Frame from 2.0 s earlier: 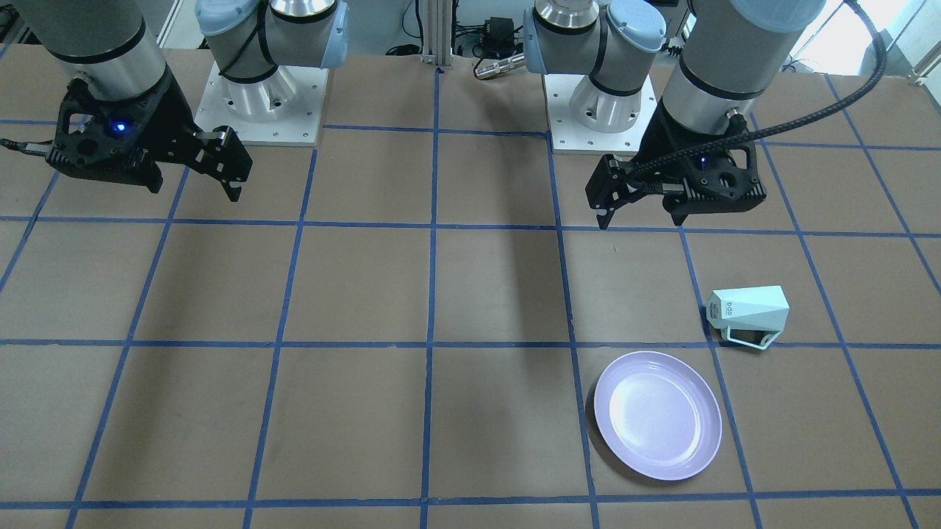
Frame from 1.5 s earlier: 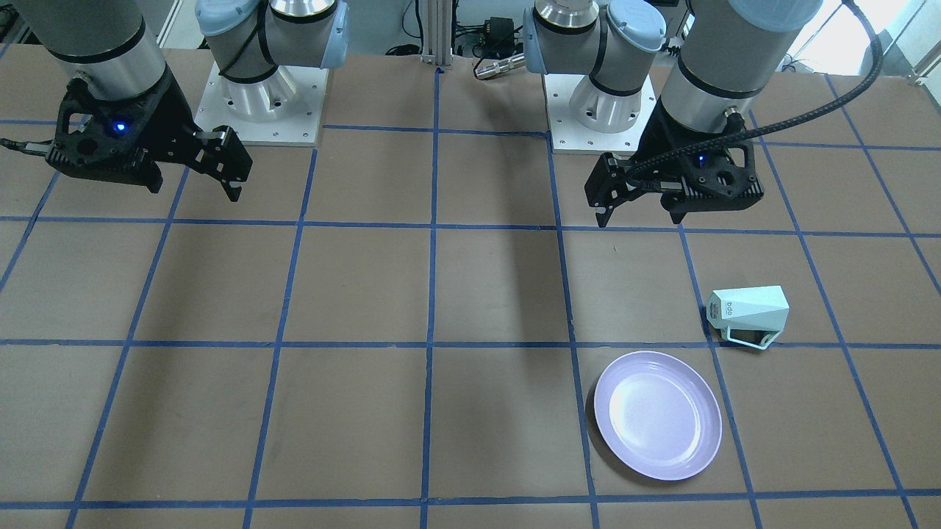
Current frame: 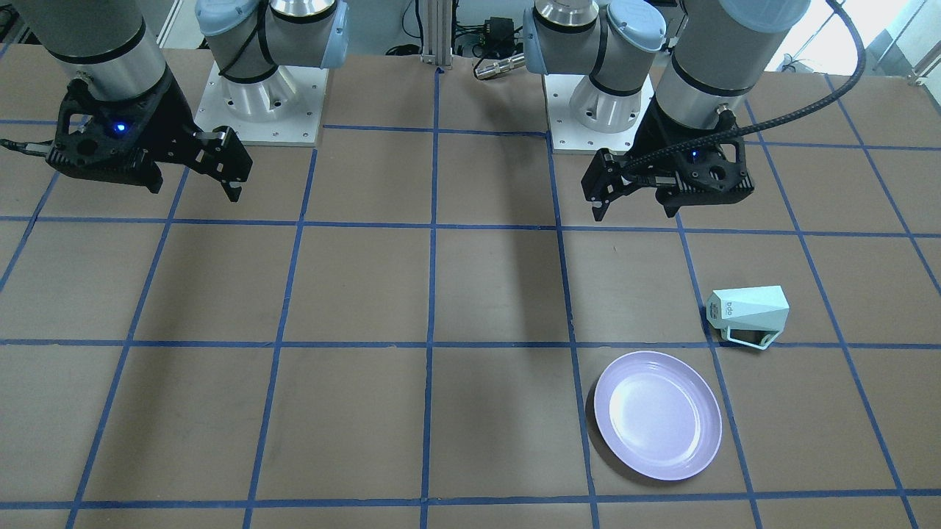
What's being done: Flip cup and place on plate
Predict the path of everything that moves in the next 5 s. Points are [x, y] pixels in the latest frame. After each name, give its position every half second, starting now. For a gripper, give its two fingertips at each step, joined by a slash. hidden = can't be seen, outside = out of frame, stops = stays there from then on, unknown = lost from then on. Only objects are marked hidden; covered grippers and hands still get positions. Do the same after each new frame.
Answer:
robot's left gripper: [663, 214]/[598, 218] [686, 216]/[623, 224] [745, 226]/[685, 239] [809, 238]/[758, 249] [867, 254]/[819, 256] [876, 274]/[836, 269] [838, 301]/[806, 293] [809, 313]/[781, 303] [781, 316]/[758, 304] [762, 311]/[743, 299] [759, 308]/[751, 304]

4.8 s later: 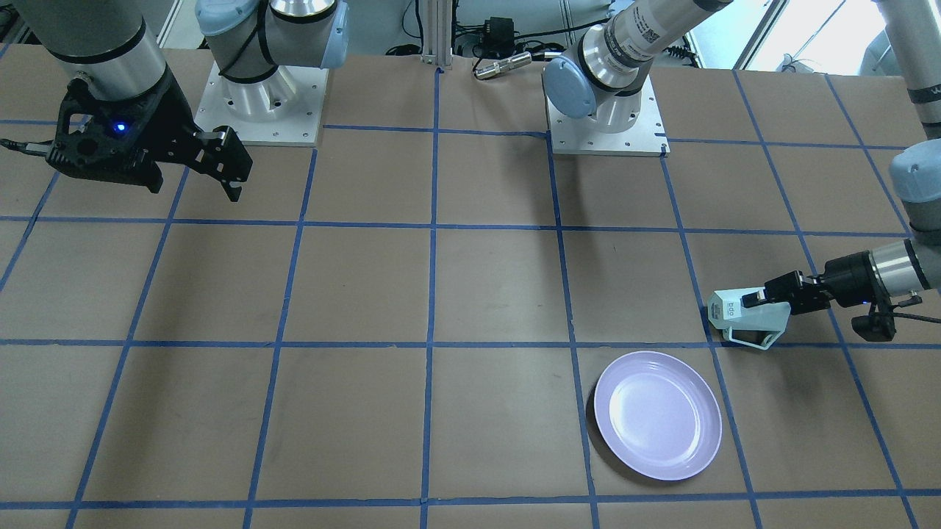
mint green faceted cup: [748, 313] [765, 308] [782, 316] [797, 348] [784, 373] [737, 389] [689, 406] [676, 408] stops
robot's left gripper: [756, 309]/[743, 302] [772, 306]/[768, 304] [793, 302]/[792, 302] [817, 328]/[815, 328] [763, 367]/[760, 367] [692, 387]/[689, 387] [662, 394]/[660, 393] [661, 393]/[654, 391] [704, 388]/[646, 375] [733, 356]/[662, 348] [740, 311]/[665, 309]

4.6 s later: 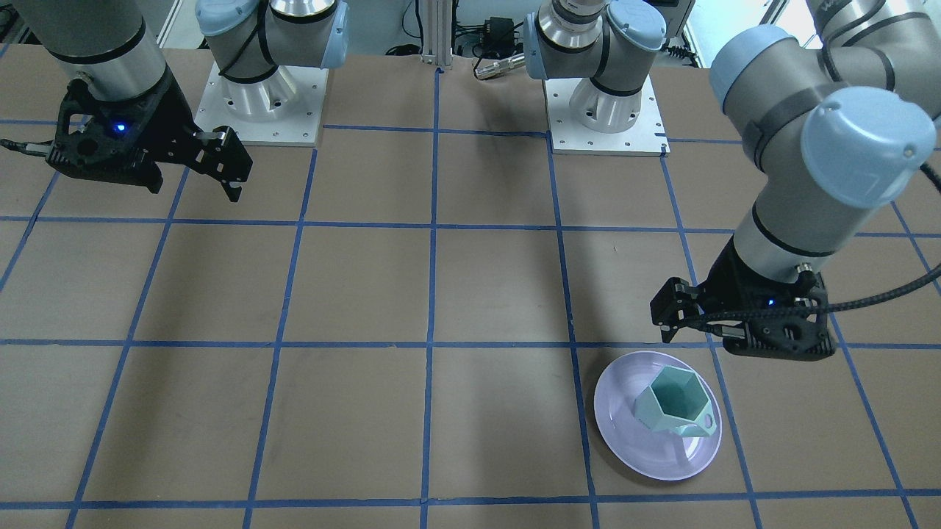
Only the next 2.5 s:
robot's left gripper: [739, 343]/[666, 337] [731, 303]/[656, 301] [694, 283]/[621, 283] [694, 265]/[622, 265] stops

